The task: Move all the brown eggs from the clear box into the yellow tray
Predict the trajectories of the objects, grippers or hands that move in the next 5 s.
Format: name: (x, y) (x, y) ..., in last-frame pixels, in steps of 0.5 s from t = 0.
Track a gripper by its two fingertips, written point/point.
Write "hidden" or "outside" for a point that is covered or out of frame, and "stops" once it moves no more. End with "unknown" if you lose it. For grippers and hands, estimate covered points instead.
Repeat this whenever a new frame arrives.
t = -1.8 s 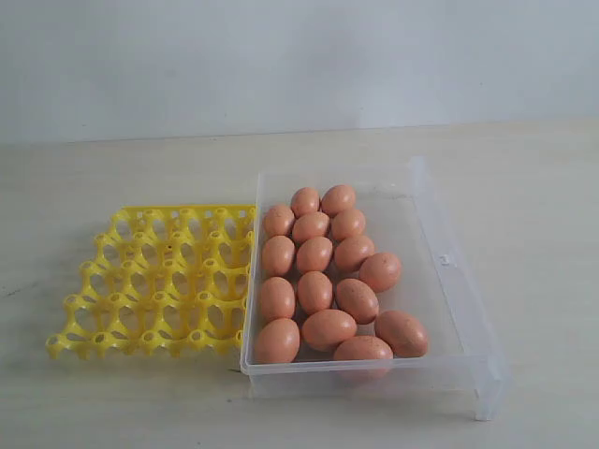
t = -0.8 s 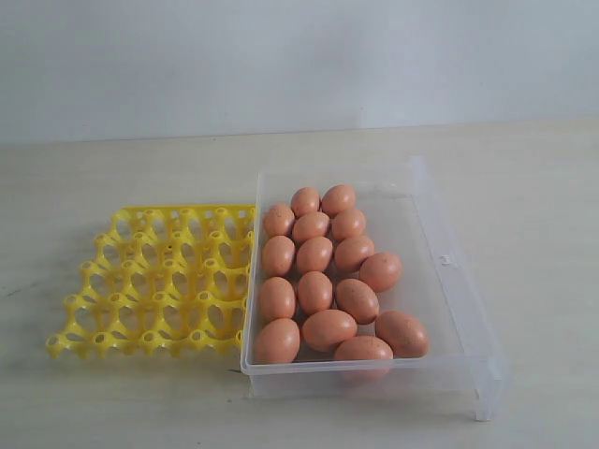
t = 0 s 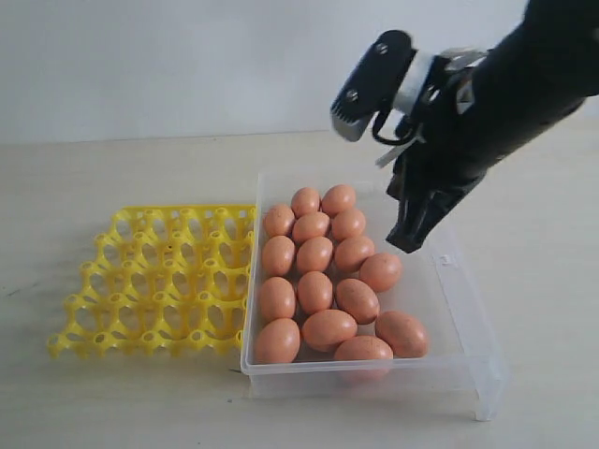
brown egg: (380, 271) (380, 271) (380, 271) (380, 271) hidden (329, 163) (264, 133) (220, 147) (224, 174) (230, 184) (232, 197)
robot's right gripper: (393, 192)/(394, 192) (370, 252)/(373, 208) (389, 280)/(375, 228) (393, 295)/(373, 246) (393, 300)/(374, 253) (380, 270)/(374, 231) (242, 94)/(278, 69) (203, 192)/(233, 172) (211, 199)/(240, 180) (213, 198)/(246, 178) (235, 158)/(278, 136)

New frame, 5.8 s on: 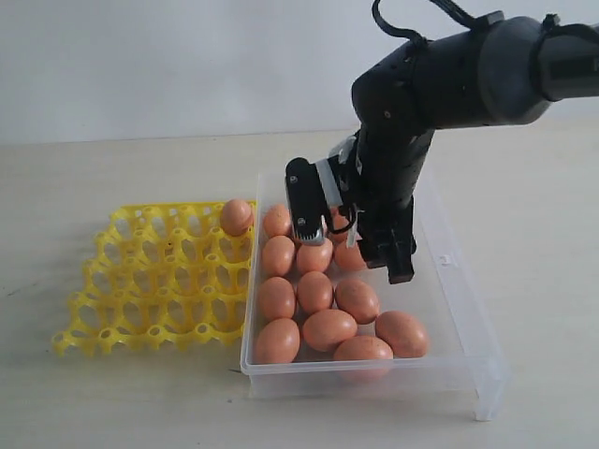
brown egg: (356, 254) hidden hidden hidden (204, 146) (186, 176) (185, 195) hidden (199, 217) stops
robot's right gripper: (374, 263)/(361, 216) (358, 277)/(346, 233) (357, 276)/(349, 240) (232, 152)/(256, 119) (168, 152)/(203, 136) (163, 186)/(195, 171) (168, 205)/(198, 186) (166, 196)/(204, 173) (337, 227)/(377, 193) (342, 316)/(375, 279) (337, 310)/(368, 274)

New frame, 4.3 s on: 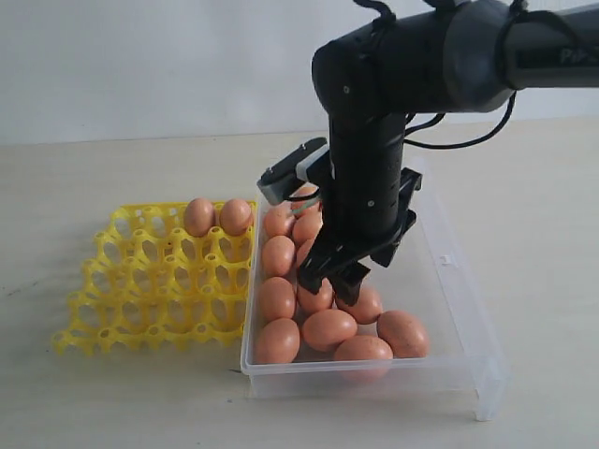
brown egg: (358, 302) (360, 302) (366, 301) (379, 300) (355, 232) hidden (148, 162) (149, 195) (163, 218) stops
robot's right gripper: (343, 299)/(378, 262) (335, 308)/(366, 272) (342, 309)/(373, 275) (359, 318)/(383, 289) (301, 195)/(331, 169) (187, 128)/(221, 105) (124, 183)/(156, 159) (134, 210)/(164, 186) (188, 159)/(229, 127) (340, 272)/(378, 238) (380, 328)/(413, 290)

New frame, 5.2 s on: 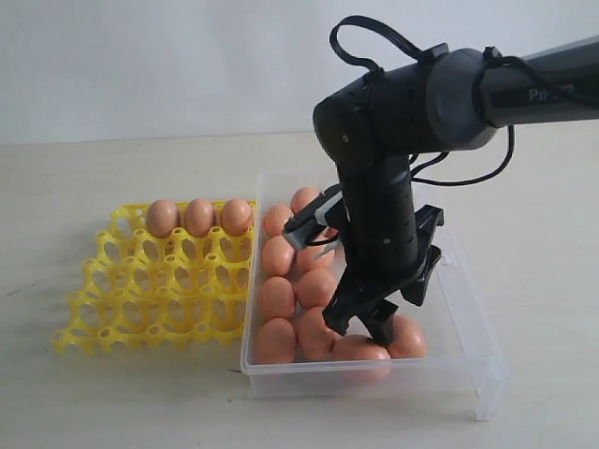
brown egg: (402, 337) (406, 339) (311, 211) (133, 132) (102, 174) (111, 194) hidden (125, 220) stops
brown egg: (316, 289) (316, 289) (317, 291) (317, 291) (317, 291) (317, 291) (317, 291) (317, 291) (318, 285) (320, 256) (321, 233)
brown egg: (361, 356) (351, 358) stops
robot's right gripper: (380, 339)/(413, 301) (383, 355)/(409, 322) (287, 191)/(317, 162) (99, 165)/(135, 140) (87, 195)/(122, 172) (94, 210)/(127, 186) (99, 209)/(138, 179) (242, 188)/(288, 161) (288, 258)/(340, 259) (295, 290)/(338, 291) (257, 195)/(297, 182)

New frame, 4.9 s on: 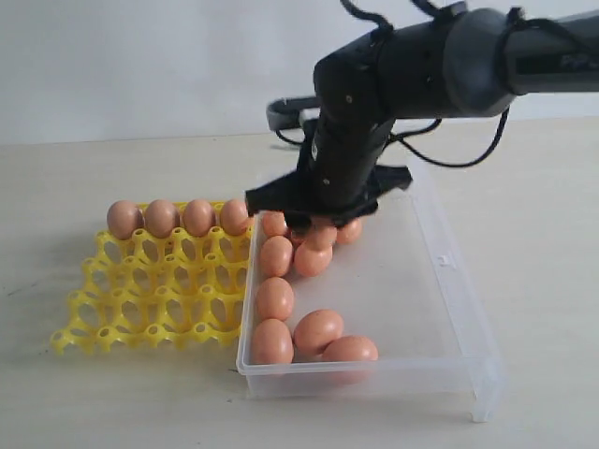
brown egg: (321, 233) hidden hidden hidden (232, 241) stops
robot's right gripper: (291, 229)/(333, 221) (197, 194)/(233, 173) (203, 222)/(236, 199) (203, 233)/(240, 206) (215, 188)/(255, 151) (334, 267)/(330, 222) (315, 288)/(304, 240) (313, 281)/(300, 236) (307, 254)/(310, 212) (201, 153)/(237, 128) (145, 205)/(185, 187)

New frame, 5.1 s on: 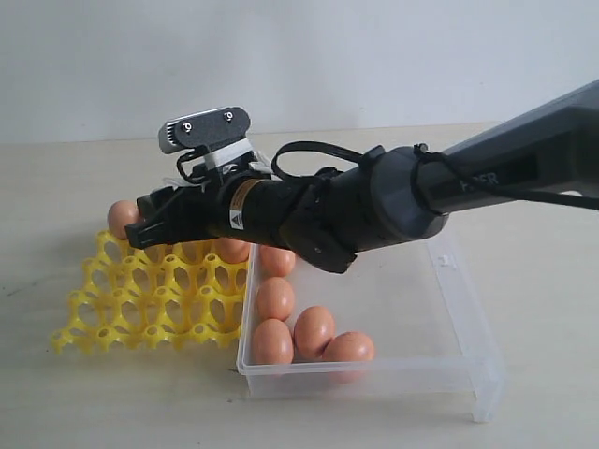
brown egg: (274, 299) (274, 299) (274, 299) (274, 299) (274, 299) (274, 299) (278, 297) (279, 253) (227, 219) (139, 210) (142, 221)
robot's right gripper: (142, 206)/(182, 190) (157, 211)/(196, 198) (166, 216)/(204, 207) (164, 212)/(214, 201) (290, 228)/(343, 213) (253, 290)/(305, 288) (254, 298)/(303, 295) (261, 289)/(301, 284) (154, 175)/(190, 152) (128, 227)/(161, 201) (129, 241)/(167, 211)

